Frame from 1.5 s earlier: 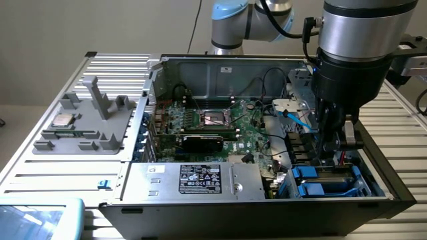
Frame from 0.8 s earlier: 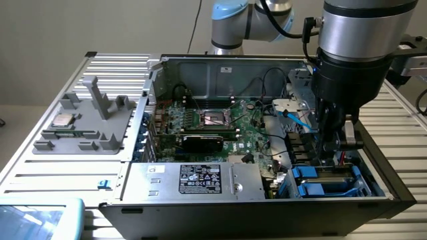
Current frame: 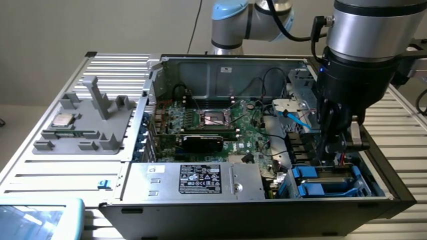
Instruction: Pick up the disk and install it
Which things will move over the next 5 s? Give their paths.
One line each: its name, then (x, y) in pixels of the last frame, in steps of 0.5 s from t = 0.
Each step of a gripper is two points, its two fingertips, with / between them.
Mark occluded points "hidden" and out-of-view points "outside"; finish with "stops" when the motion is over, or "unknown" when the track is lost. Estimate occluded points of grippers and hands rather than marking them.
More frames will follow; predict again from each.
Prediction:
gripper: (325, 157)/(324, 154) (323, 161)/(322, 158) (322, 162)/(321, 159) (324, 163)/(322, 161) (326, 164)/(324, 161) (333, 164)/(332, 161) stops

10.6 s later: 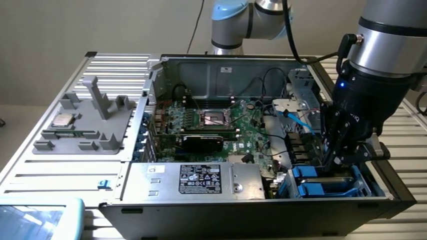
gripper: (331, 168)/(329, 165) (334, 168)/(330, 162) (342, 167)/(331, 151) (348, 169)/(330, 145) (348, 169)/(330, 145) (348, 169)/(330, 145) (348, 169)/(330, 145) (349, 167)/(331, 144) (357, 159)/(337, 135) (361, 154)/(340, 131) (361, 154)/(340, 131)

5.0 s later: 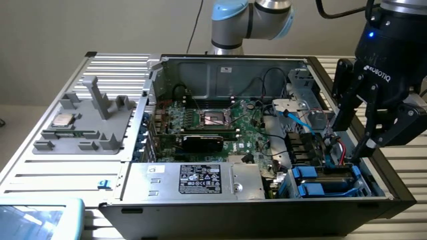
gripper: (361, 154)/(340, 131) (361, 154)/(340, 131) (361, 154)/(340, 131) (355, 150)/(343, 136) (350, 145)/(347, 142) (349, 143)/(349, 143) (349, 143)/(349, 143) (350, 143)/(349, 143) (351, 143)/(351, 142) stops

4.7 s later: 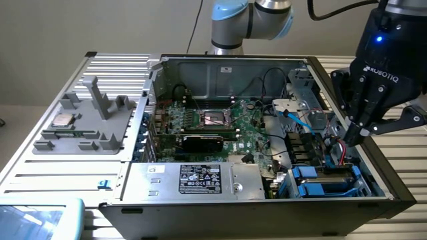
gripper: (353, 142)/(352, 141) (354, 141)/(353, 141) (355, 140)/(354, 140) (355, 139)/(355, 139) (356, 138)/(355, 138) (352, 138)/(352, 138) (349, 137)/(348, 137) stops

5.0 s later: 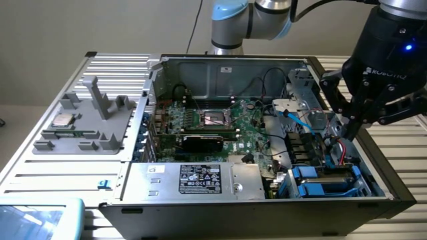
gripper: (347, 134)/(347, 134) (347, 134)/(346, 133) (346, 132)/(345, 132) (344, 131)/(344, 131) (343, 131)/(342, 131) (341, 131)/(341, 131) (340, 130)/(340, 130) (340, 131)/(340, 131) (344, 137)/(343, 137) (346, 142)/(346, 142) (346, 146)/(345, 146)

